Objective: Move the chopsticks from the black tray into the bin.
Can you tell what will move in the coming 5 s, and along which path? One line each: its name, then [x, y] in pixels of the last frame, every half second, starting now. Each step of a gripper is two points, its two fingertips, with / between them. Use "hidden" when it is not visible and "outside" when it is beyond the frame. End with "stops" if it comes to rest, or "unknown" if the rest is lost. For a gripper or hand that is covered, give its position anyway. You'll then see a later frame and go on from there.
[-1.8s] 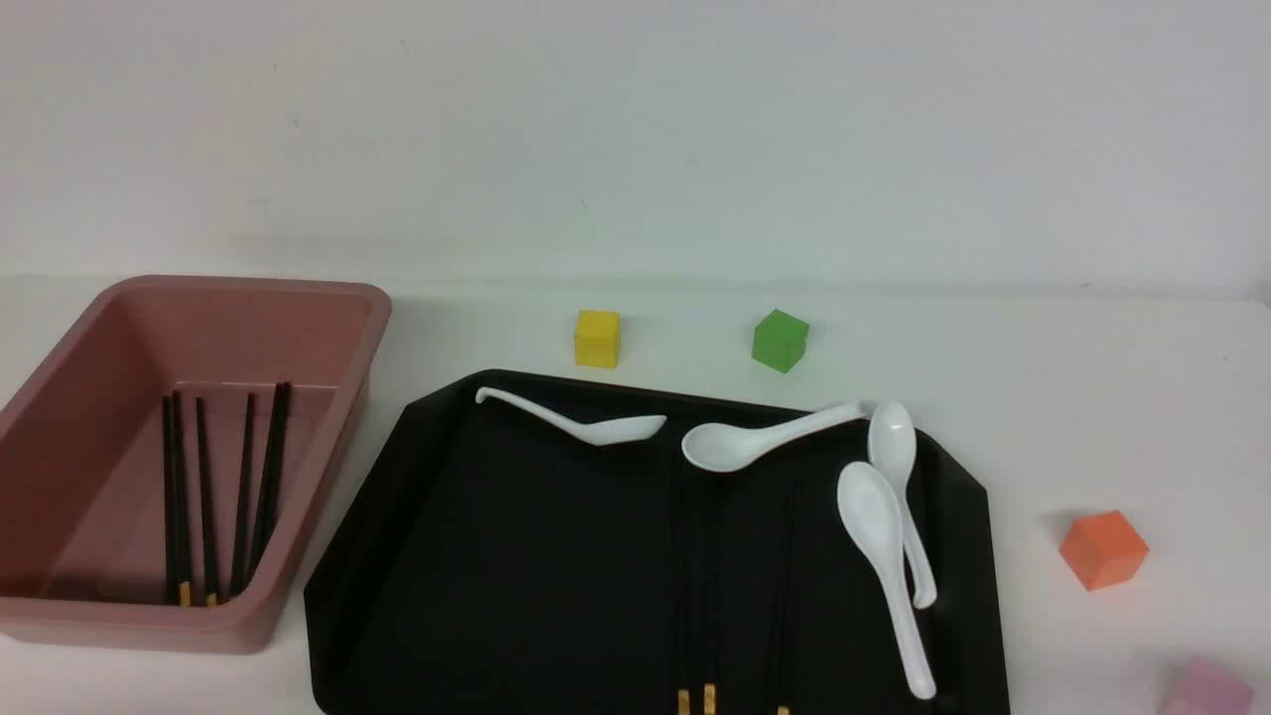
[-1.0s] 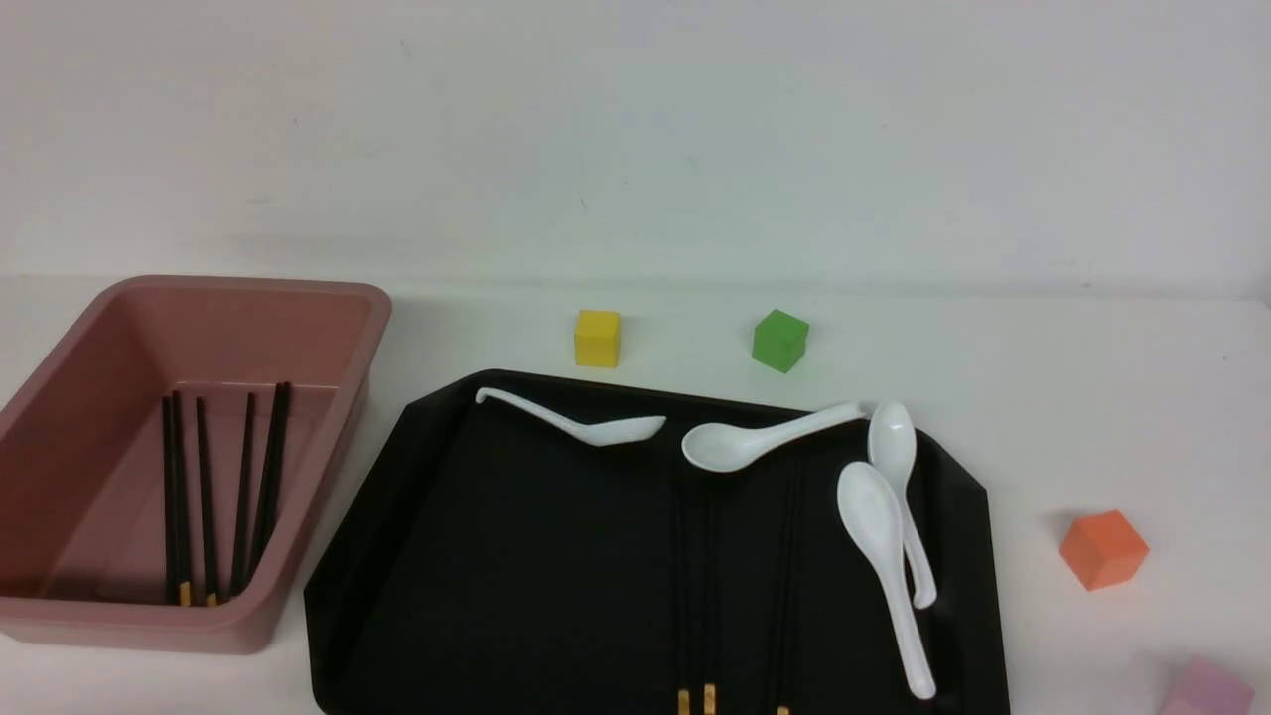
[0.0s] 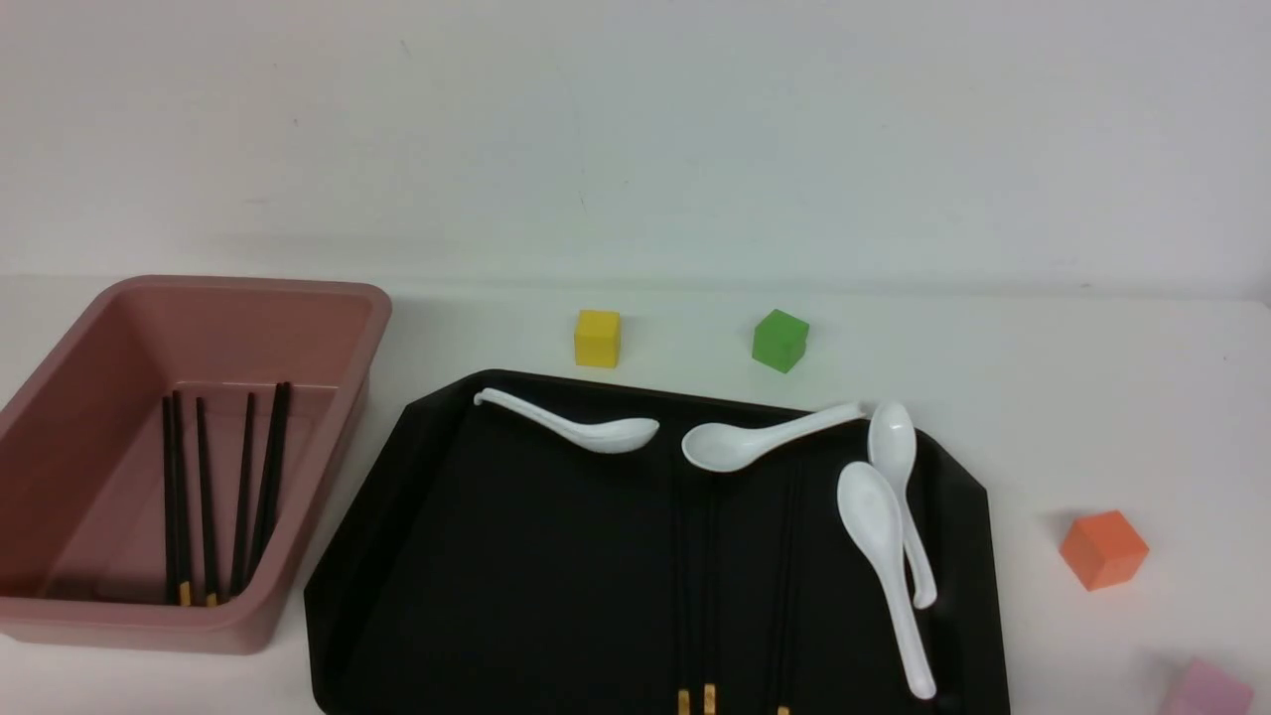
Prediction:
black chopstick with gold band: [683, 592] [683, 592] [683, 592] [683, 592] [683, 592] [696, 592] [671, 581] [643, 570] [251, 322] [148, 398] [203, 496]
black chopstick with gold band: [711, 590] [711, 590] [711, 590] [711, 590] [711, 590] [711, 590] [684, 579] [655, 568] [263, 319] [157, 398] [209, 500]
robot's right gripper: outside outside outside outside [681, 656]/[724, 650] [679, 662]/[738, 656] [689, 678]/[712, 675] [669, 647]/[694, 641] [229, 385]/[258, 381] [143, 476]/[174, 460] [207, 414]/[230, 397]

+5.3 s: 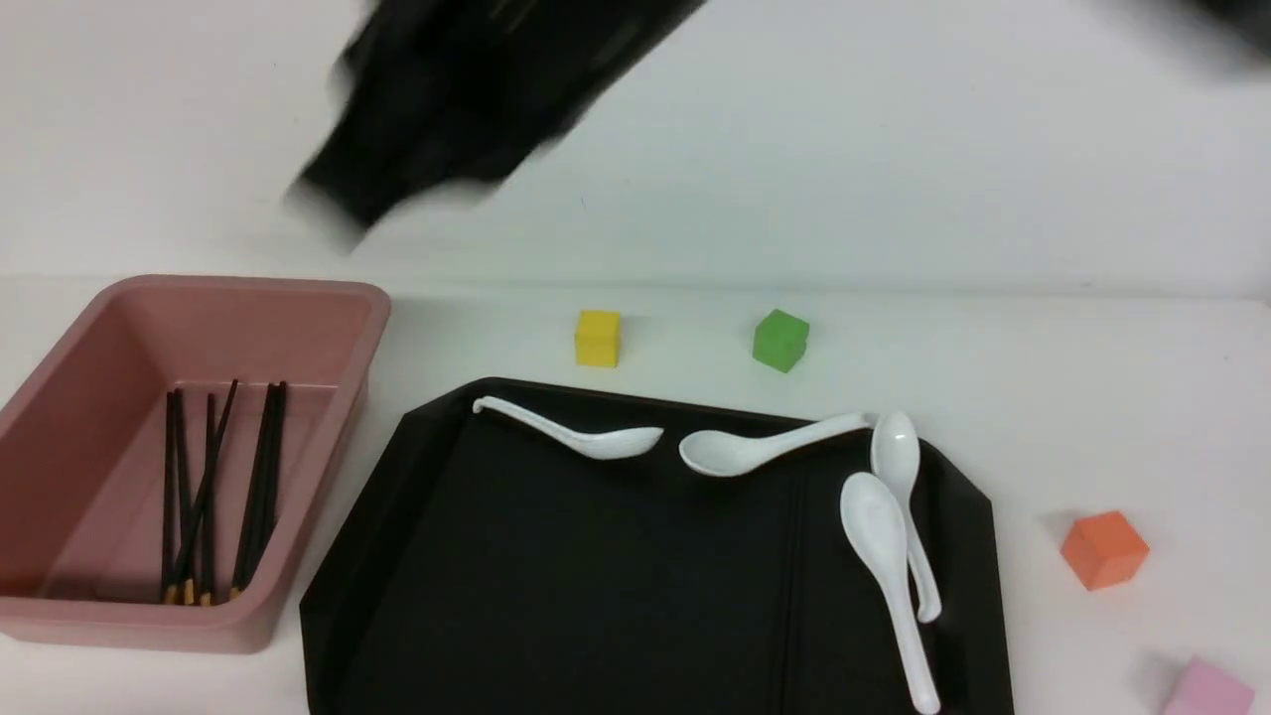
robot's right gripper: [368, 183]/[368, 183] [1096, 56]/[1097, 54] [1057, 560]/[1060, 557] outside/[1000, 713] outside outside/[1088, 705] outside outside stops

